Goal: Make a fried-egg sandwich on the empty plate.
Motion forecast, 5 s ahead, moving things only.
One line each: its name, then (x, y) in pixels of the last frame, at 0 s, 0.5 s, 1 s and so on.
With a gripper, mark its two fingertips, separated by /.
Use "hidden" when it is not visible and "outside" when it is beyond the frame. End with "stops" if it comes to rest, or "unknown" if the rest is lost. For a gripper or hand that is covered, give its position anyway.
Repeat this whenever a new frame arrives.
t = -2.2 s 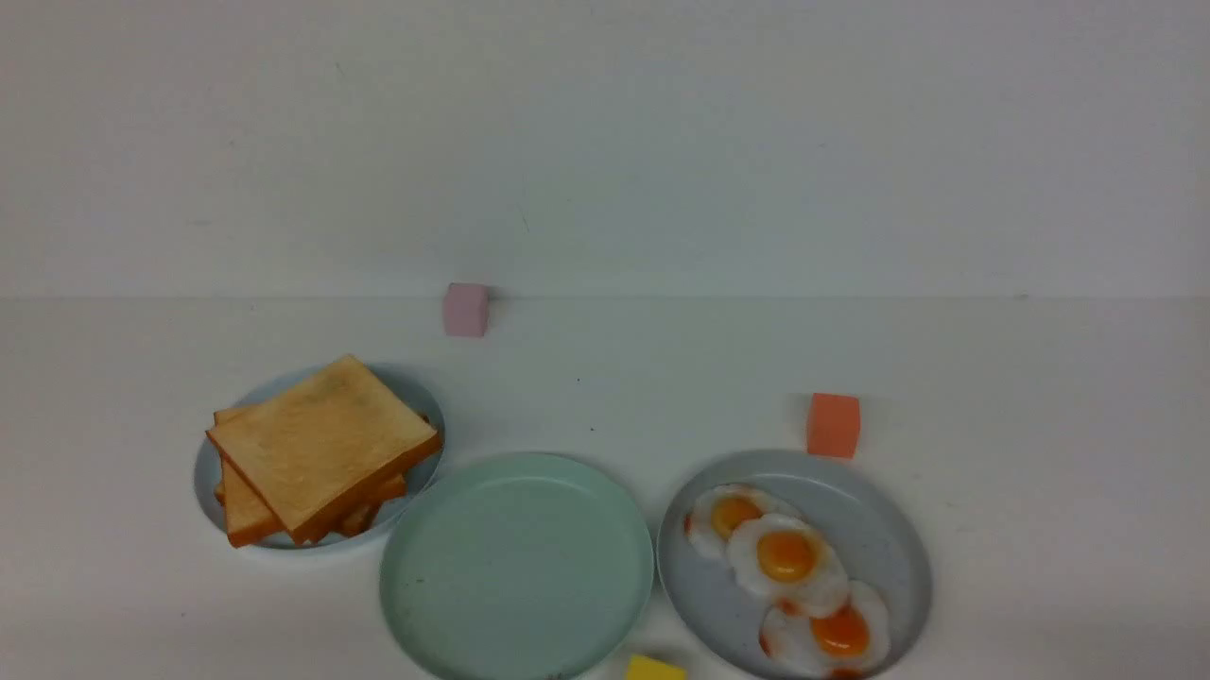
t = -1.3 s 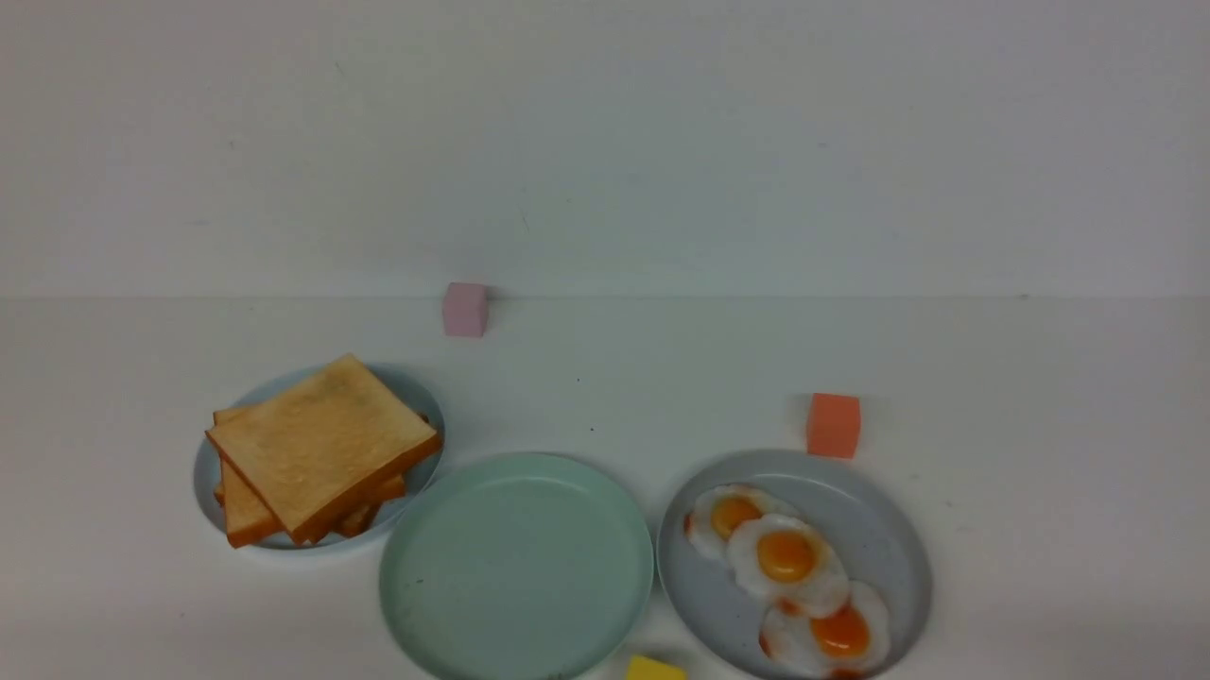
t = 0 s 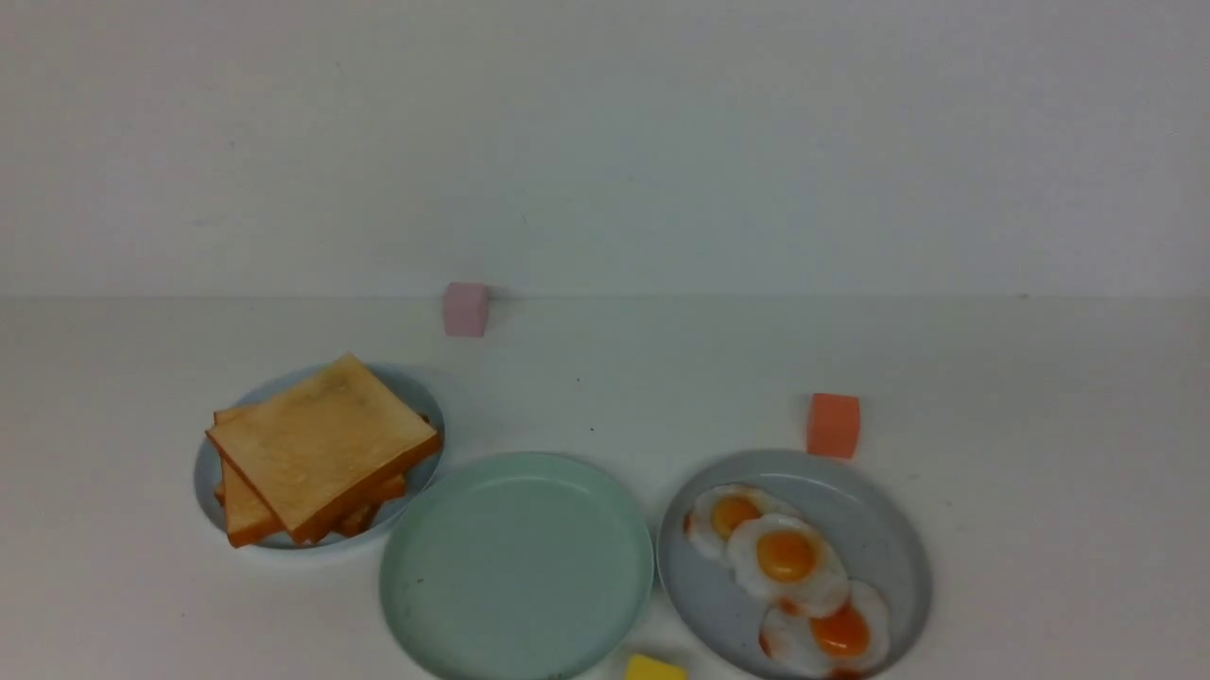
toast slice: (323, 446) (323, 446) (323, 446) (336, 452) (401, 484) (466, 515) (519, 544) (519, 563) stops
robot's left gripper: outside (115, 460)/(162, 435) (218, 464)/(260, 431) (235, 481)/(280, 445) (247, 455)/(263, 443) (353, 392)/(364, 388) (455, 526)/(467, 523) (373, 453)/(438, 446) (508, 611)/(535, 625) outside outside
robot's right gripper: outside outside (1156, 569)/(1203, 561) (1148, 568)/(1193, 561) (1147, 611)/(1192, 602) (1146, 627)/(1191, 618) (1146, 628)/(1193, 618) (1034, 575)/(1124, 563) (836, 498)/(903, 492) (803, 528)/(842, 532) (805, 559)/(812, 560)

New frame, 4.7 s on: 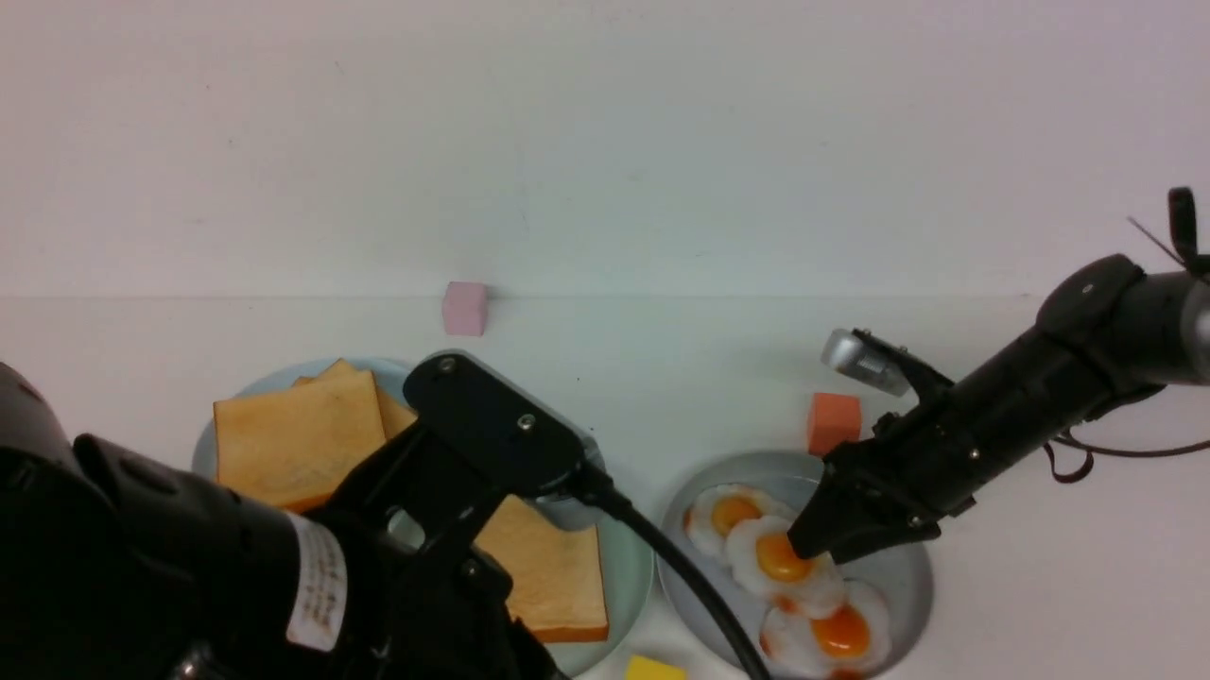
fried egg: (785, 565) (747, 556) (597, 484) (548, 525) (535, 548) (535, 548) (535, 548) (535, 548) (535, 548) (535, 548) hidden
toast slice: (302, 451) (302, 451) (302, 451) (302, 451) (302, 451) (302, 451) (302, 451) (302, 451) (357, 458) (453, 481) (502, 512)
robot's left gripper: outside outside (326, 627)/(342, 639) outside (169, 634)/(190, 640) (203, 506)/(203, 506) (170, 458)/(189, 445) (196, 505)/(244, 474) (249, 482)/(260, 475) (348, 466)/(350, 465) (460, 561)/(462, 560)
robot's right gripper: (793, 548)/(824, 553) (809, 543)/(816, 544) (634, 470)/(641, 472) (551, 517)/(572, 520) (576, 411)/(633, 406) (896, 321)/(973, 285) (916, 515)/(967, 439) stops

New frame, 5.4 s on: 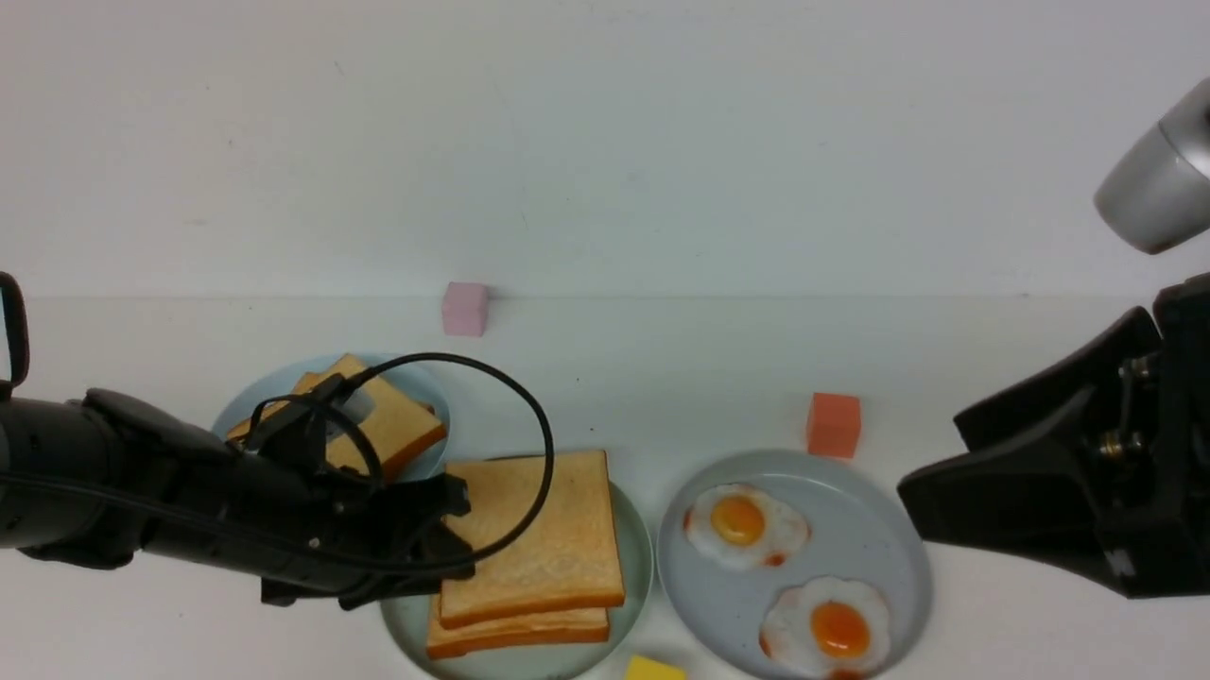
robot's left gripper: (450, 575)/(471, 565) (317, 581)/(403, 564) outside outside outside outside outside stops
robot's right gripper: (911, 507)/(959, 440) (1124, 561)/(1124, 561) outside outside outside outside outside outside outside stops

